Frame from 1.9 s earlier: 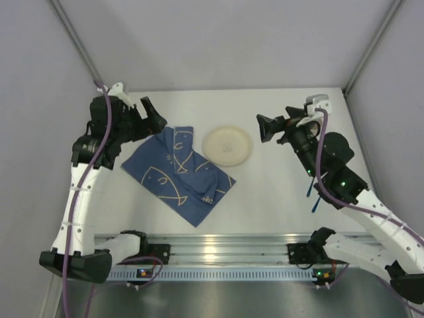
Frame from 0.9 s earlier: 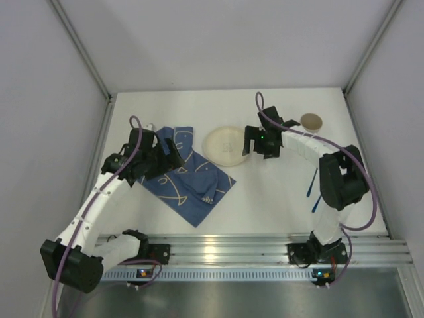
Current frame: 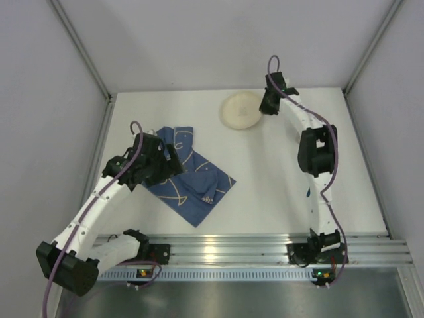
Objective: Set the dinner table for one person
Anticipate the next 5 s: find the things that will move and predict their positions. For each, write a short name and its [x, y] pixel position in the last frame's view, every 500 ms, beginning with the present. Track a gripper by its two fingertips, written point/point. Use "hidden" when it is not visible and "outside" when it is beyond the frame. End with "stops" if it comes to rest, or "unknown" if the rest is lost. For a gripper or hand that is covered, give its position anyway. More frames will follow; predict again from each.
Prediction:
blue fish-print placemat: [180, 175] [180, 175] [180, 175] [180, 175] [181, 174] [181, 173] [181, 172] [209, 160] [221, 168] [221, 177] [221, 180]
cream plate: [241, 110] [274, 102] [275, 107] stops
robot's left gripper: [164, 179]/[184, 170] [161, 185]/[182, 175] [163, 195]/[184, 186] [167, 217]/[185, 207] [176, 217]/[189, 209] [185, 212]/[190, 209] [187, 210]/[187, 210] [179, 204]/[179, 204] [170, 203]/[170, 203] [150, 200]/[150, 200] [142, 192]/[161, 185]
robot's right gripper: [263, 112]/[264, 112] [275, 98]/[284, 103] [248, 112]/[261, 117] [225, 169]/[236, 172] [209, 169]/[219, 171] [207, 175]/[215, 176] [211, 167]/[211, 167] [279, 147]/[279, 147] [289, 190]/[289, 190] [289, 212]/[290, 212] [278, 193]/[297, 203]

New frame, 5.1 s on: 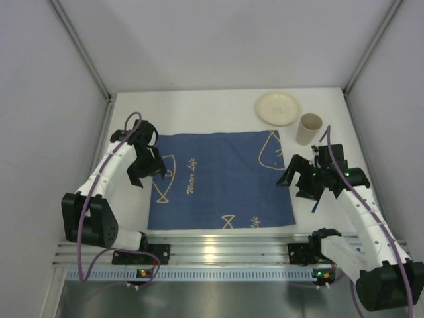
beige cup: [309, 129] [309, 129] [309, 129] [309, 129] [309, 129] [303, 130] [305, 126] [275, 124] [257, 140] stops
robot's left gripper: [142, 186]/[161, 178] [179, 139]/[197, 131] [200, 140]/[220, 132] [194, 156]/[213, 151] [197, 154]/[216, 149] [194, 155]/[213, 151] [192, 157]/[211, 153] [190, 156]/[210, 152] [177, 151]/[199, 146] stops
robot's right gripper: [278, 184]/[297, 194] [281, 143]/[301, 153] [264, 107]/[279, 119] [287, 86]/[302, 99] [296, 113]/[314, 123] [287, 124]/[296, 126] [296, 120]/[296, 120] [257, 122]/[257, 122] [245, 139]/[245, 139] [236, 134]/[254, 131] [297, 89]/[314, 100]

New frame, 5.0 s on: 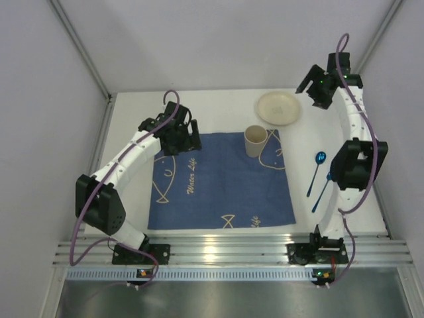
cream plate: [278, 108] [278, 108] [278, 108] [279, 101] [285, 70] [232, 144] [212, 181] stops
robot's left gripper: [178, 153]/[199, 149] [176, 153]/[197, 148] [176, 150]/[197, 146] [179, 150]/[199, 145] [179, 150]/[200, 145] [138, 132]/[161, 121] [138, 138]/[161, 128] [140, 139]/[163, 130] [143, 142]/[166, 133] [153, 150]/[174, 141] [156, 153]/[177, 145]
robot's right gripper: [296, 93]/[312, 104] [290, 107]/[301, 118] [290, 115]/[293, 118] [297, 113]/[297, 113] [306, 76]/[306, 76] [243, 139]/[243, 139] [233, 172]/[233, 172] [231, 171]/[236, 170] [232, 146]/[249, 141] [304, 150]/[321, 155] [315, 166]/[325, 170]

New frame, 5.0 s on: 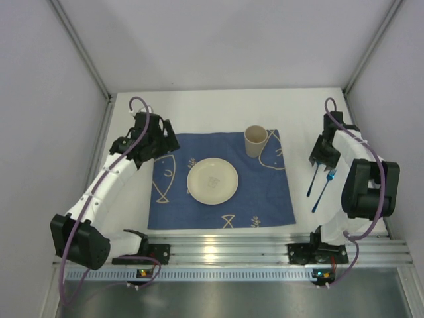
blue spoon: [316, 173] [316, 173] [315, 172] [307, 156] [286, 122] [271, 125] [263, 149] [262, 185] [257, 188] [253, 185] [253, 184]
robot's left gripper: [156, 153]/[177, 145] [153, 150]/[175, 142] [153, 147]/[175, 139] [169, 130]/[191, 125] [229, 114]/[248, 116] [258, 124]/[274, 128] [219, 118]/[236, 120] [168, 118]/[189, 114] [171, 128]/[192, 124] [170, 128]/[191, 123] [171, 132]/[191, 128]
robot's right gripper: [315, 165]/[325, 169] [316, 167]/[322, 170] [321, 166]/[321, 166] [314, 142]/[314, 142] [285, 112]/[285, 112] [273, 111]/[273, 111] [262, 146]/[262, 146] [263, 179]/[263, 179] [256, 175]/[256, 175] [251, 171]/[258, 171] [263, 156]/[278, 158]

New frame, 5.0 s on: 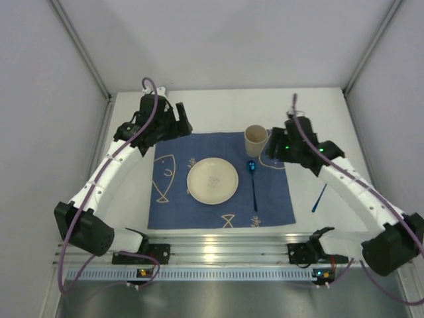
blue fork: [324, 189] [324, 189] [324, 189] [314, 161] [304, 132] [274, 116] [258, 123] [249, 127] [207, 150] [175, 174] [175, 190]
robot's left gripper: [172, 133]/[191, 129] [181, 153]/[201, 150] [179, 153]/[199, 150] [178, 153]/[198, 150] [192, 132]/[211, 130] [238, 117]/[255, 119] [255, 124]/[260, 125] [254, 128]/[254, 128] [191, 145]/[191, 145] [175, 176]/[175, 176] [177, 192]/[177, 192]
robot's right gripper: [269, 152]/[284, 155] [320, 179]/[332, 189] [326, 187]/[331, 192] [330, 188]/[330, 188] [318, 153]/[318, 153] [269, 115]/[269, 115] [257, 119]/[257, 119] [248, 111]/[264, 121] [266, 90]/[280, 102] [266, 107]/[281, 120] [266, 111]/[281, 124]

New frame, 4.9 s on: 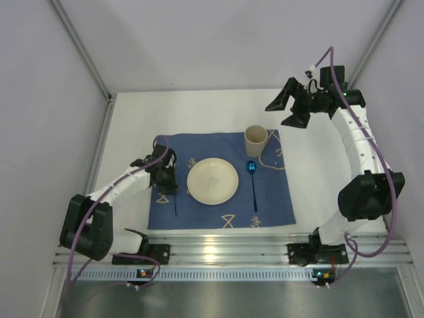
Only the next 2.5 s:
robot's left gripper: [176, 193]/[176, 193] [179, 193]/[179, 193] [170, 193]/[176, 191] [165, 189]/[169, 188] [164, 151]/[178, 147] [135, 149]/[159, 144]
robot's right gripper: [266, 110]/[281, 123] [266, 112]/[281, 125] [266, 115]/[282, 128] [266, 115]/[282, 128] [269, 116]/[288, 126] [294, 151]/[319, 155]

